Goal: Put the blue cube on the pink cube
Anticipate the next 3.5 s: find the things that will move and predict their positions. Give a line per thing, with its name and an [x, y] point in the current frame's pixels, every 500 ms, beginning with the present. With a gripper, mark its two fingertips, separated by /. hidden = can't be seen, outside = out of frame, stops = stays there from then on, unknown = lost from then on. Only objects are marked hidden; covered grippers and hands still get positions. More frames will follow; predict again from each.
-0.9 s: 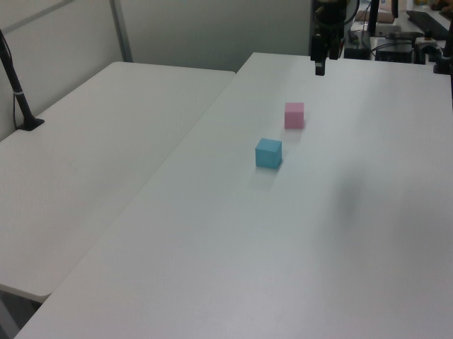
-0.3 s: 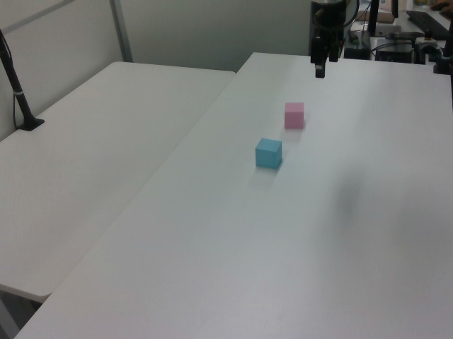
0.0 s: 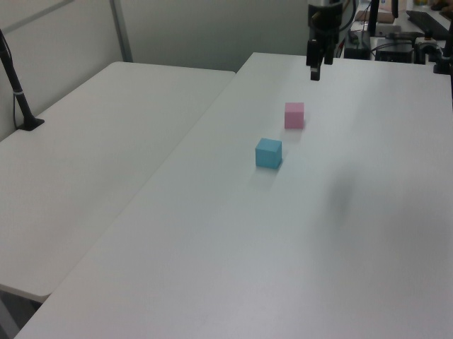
blue cube: [268, 153] [268, 153] [268, 153] [268, 154] [274, 133] [289, 106] [296, 99] [297, 98]
gripper: [328, 65]/[316, 80] [298, 102]/[287, 117] [285, 136]/[275, 152] [277, 144]/[267, 160] [274, 132]/[267, 142] [294, 102]/[290, 111] [300, 95]/[296, 104] [300, 87]/[293, 101]

